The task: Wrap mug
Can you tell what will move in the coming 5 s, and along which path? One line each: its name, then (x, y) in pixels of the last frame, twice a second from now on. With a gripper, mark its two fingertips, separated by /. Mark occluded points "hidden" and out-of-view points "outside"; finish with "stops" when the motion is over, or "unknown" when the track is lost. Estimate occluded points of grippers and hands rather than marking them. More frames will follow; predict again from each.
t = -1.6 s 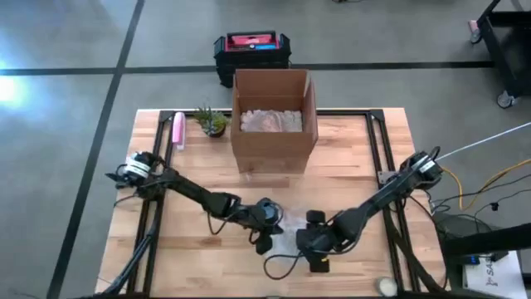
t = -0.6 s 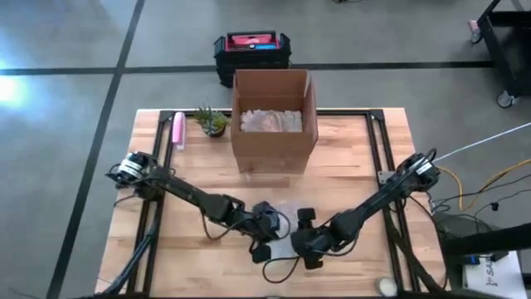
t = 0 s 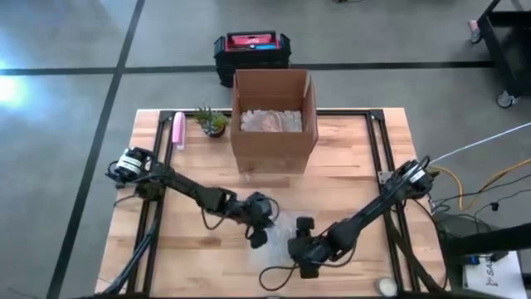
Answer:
bubble wrap sheet: (280, 238) (279, 239) (280, 239) (282, 239) (286, 241) (287, 246) (286, 252) (283, 252) (282, 252) stops
left gripper: (266, 221)/(269, 216) (269, 223)/(271, 219) (272, 225)/(274, 222) (276, 226)/(278, 223) (281, 227)/(282, 224) (282, 229)/(284, 225) (282, 231)/(284, 226) (278, 240)/(281, 229) (277, 246)/(280, 233) stops
right gripper: (291, 249)/(290, 243) (290, 243)/(289, 239) (288, 237)/(287, 233) (292, 231)/(291, 227) (298, 234)/(298, 229) (299, 241)/(297, 236) (296, 247)/(294, 241) (293, 246)/(291, 241) (290, 246)/(288, 240) (287, 247)/(286, 241) (284, 248)/(283, 242)

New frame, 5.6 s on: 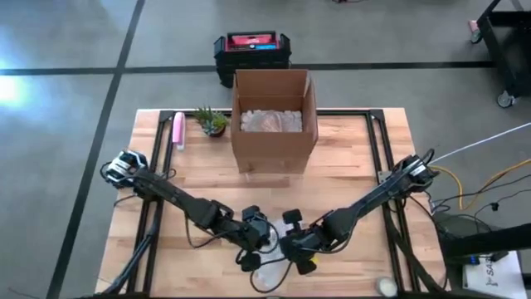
bubble wrap sheet: (275, 252) (275, 252) (275, 241) (276, 240) (278, 241) (277, 243) (276, 244) stops
left gripper: (267, 248)/(271, 235) (261, 267)/(266, 255) (278, 248)/(280, 241) (277, 248)/(279, 243) (277, 248)/(279, 243) (277, 248)/(279, 243) (277, 248)/(279, 243) (271, 248)/(272, 240) (275, 246)/(276, 239) (277, 247)/(277, 241) (273, 249)/(274, 243)
right gripper: (283, 247)/(281, 241) (283, 247)/(281, 241) (283, 247)/(281, 241) (285, 245)/(283, 238) (296, 241)/(292, 230) (287, 241)/(283, 228) (284, 241)/(281, 232) (278, 245)/(276, 239) (278, 245)/(276, 239) (280, 240)/(278, 233) (277, 244)/(275, 237)

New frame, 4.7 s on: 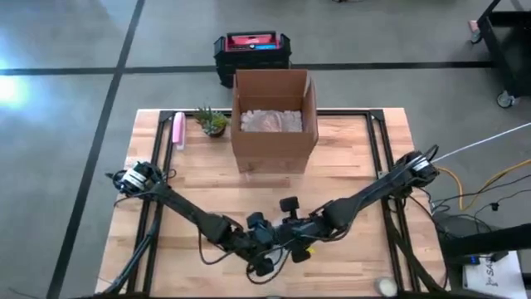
right gripper: (280, 238)/(278, 230) (275, 248)/(273, 242) (276, 246)/(274, 240) (283, 242)/(282, 236) (294, 237)/(292, 230) (286, 244)/(285, 237) (280, 250)/(278, 244) (278, 250)/(277, 244) (281, 248)/(279, 242) (285, 248)/(283, 242) (278, 250)/(276, 244)

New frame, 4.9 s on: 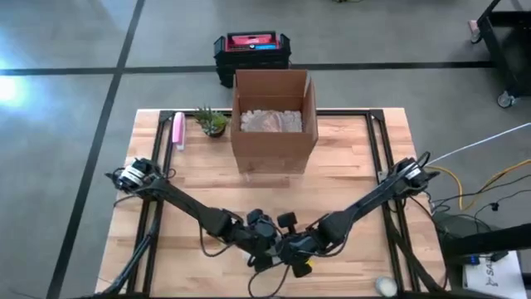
left gripper: (277, 245)/(278, 240) (259, 256)/(261, 248) (261, 255)/(262, 248) (264, 252)/(265, 245) (267, 249)/(268, 243) stops

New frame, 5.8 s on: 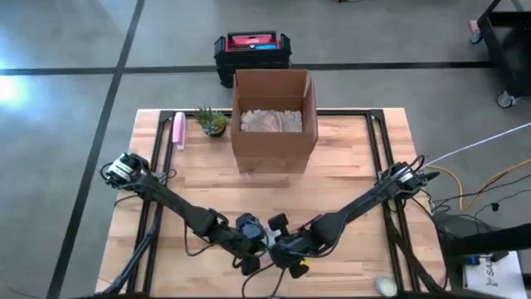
bubble wrap sheet: (269, 243) (269, 242) (270, 241) (271, 238) (275, 231) (279, 218) (285, 207) (285, 209) (286, 211) (286, 218) (286, 222)
white mug: hidden hidden hidden hidden (276, 233) (280, 222) (285, 212) (285, 214) (286, 216) (286, 222) (286, 227)
left gripper: (267, 244)/(269, 239) (268, 243)/(270, 238) (268, 243)/(270, 238) (254, 237)/(255, 233) (241, 229)/(242, 226) (243, 223)/(244, 219) (253, 216)/(254, 212) (275, 204)/(277, 200) (274, 205)/(275, 201) (261, 218)/(262, 215) (255, 225)/(255, 222)
right gripper: (273, 250)/(270, 243) (273, 249)/(270, 242) (271, 249)/(268, 242) (273, 245)/(270, 240) (277, 238)/(274, 233) (278, 227)/(276, 222) (280, 219)/(278, 214) (282, 217)/(281, 212) (283, 218)/(283, 213) (278, 225)/(277, 220) (272, 227)/(271, 220)

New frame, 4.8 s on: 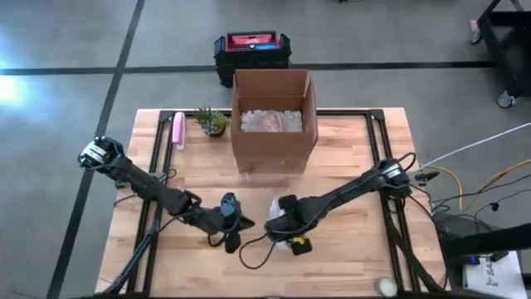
left gripper: (254, 225)/(255, 223) (256, 224)/(256, 222) (262, 227)/(263, 225) (274, 228)/(275, 225) (284, 229)/(286, 225) (285, 229)/(286, 225) (285, 229)/(286, 225) (282, 229)/(283, 224) (276, 228)/(278, 223) (285, 226)/(287, 221) (286, 230)/(288, 225)
right gripper: (275, 229)/(273, 223) (269, 224)/(267, 216) (296, 217)/(294, 206) (307, 215)/(306, 203) (306, 212)/(304, 201) (298, 218)/(296, 208) (298, 221)/(296, 214) (297, 226)/(295, 220) stops

